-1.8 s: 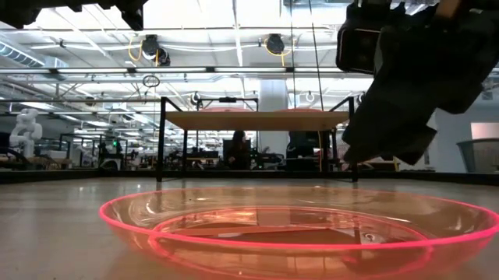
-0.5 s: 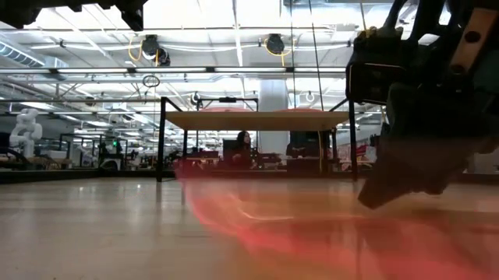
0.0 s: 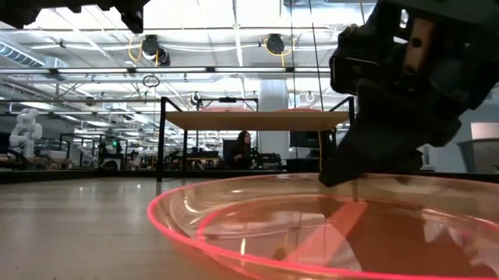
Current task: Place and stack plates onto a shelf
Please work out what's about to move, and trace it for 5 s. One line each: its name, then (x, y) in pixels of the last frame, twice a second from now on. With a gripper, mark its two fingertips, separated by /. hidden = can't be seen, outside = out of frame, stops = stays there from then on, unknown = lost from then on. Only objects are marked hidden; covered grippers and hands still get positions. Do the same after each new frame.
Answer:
translucent orange plate: (351, 230) (314, 194) (254, 114) (240, 115) (225, 117) (209, 98) (215, 72) (232, 49) (242, 55) (236, 73) (230, 91)
robot's left gripper: outside outside outside outside outside outside outside outside outside outside (187, 7)/(188, 3)
robot's right gripper: (324, 181)/(324, 181) (297, 151)/(297, 151) (272, 110)/(272, 110) (260, 118)/(260, 118) (251, 108)/(251, 108) (241, 101)/(241, 101) (237, 93)/(237, 93) (260, 53)/(260, 53) (264, 61)/(264, 61) (258, 74)/(258, 74) (249, 96)/(249, 96)

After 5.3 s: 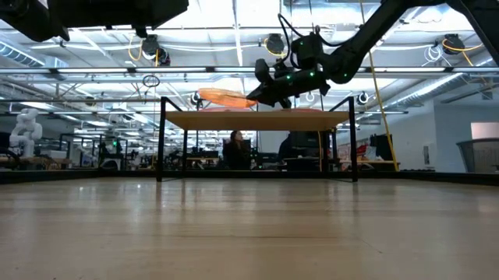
translucent orange plate: (228, 98) (225, 110) stops
robot's left gripper: (187, 7)/(188, 3) (188, 9)/(189, 5) (194, 20)/(194, 16) (196, 36)/(193, 32) (156, 74)/(148, 70) (154, 75)/(146, 70) (141, 90)/(132, 87) (128, 102)/(118, 100) (82, 159)/(67, 156) (26, 180)/outside outside
robot's right gripper: (247, 97)/(247, 97) (245, 94)/(248, 98) (266, 32)/(267, 38) (312, 16)/(310, 25) (321, 28)/(319, 37) stops

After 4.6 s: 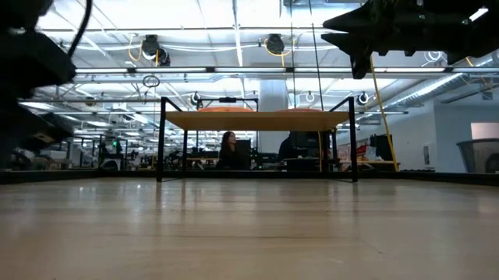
translucent green plate: hidden hidden hidden (2, 143) (100, 76) (214, 38) (235, 81) (230, 103) (227, 108) stops
robot's left gripper: outside outside outside outside (108, 70)/(108, 70) (197, 37)/(197, 37) (216, 78)/(216, 78) (212, 100)/(212, 100) (208, 105)/(210, 104) (206, 98)/(210, 95) (188, 34)/(191, 30)
robot's right gripper: (323, 25)/(320, 35) (323, 25)/(320, 35) (323, 27)/(320, 37) (323, 27)/(320, 37) (323, 27)/(320, 37) (323, 27)/(320, 37) (323, 26)/(320, 36) (323, 21)/(320, 30) (323, 20)/(320, 29) (323, 19)/(320, 28) outside

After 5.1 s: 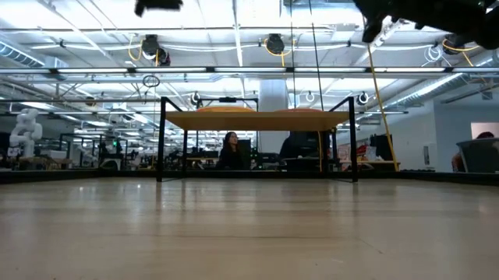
robot's left gripper: (181, 14)/(184, 9) outside (111, 6)/outside (123, 33)/(120, 27) (128, 52)/(125, 47) stops
robot's right gripper: outside outside outside (390, 25)/(386, 31) (382, 51)/(379, 56) stops

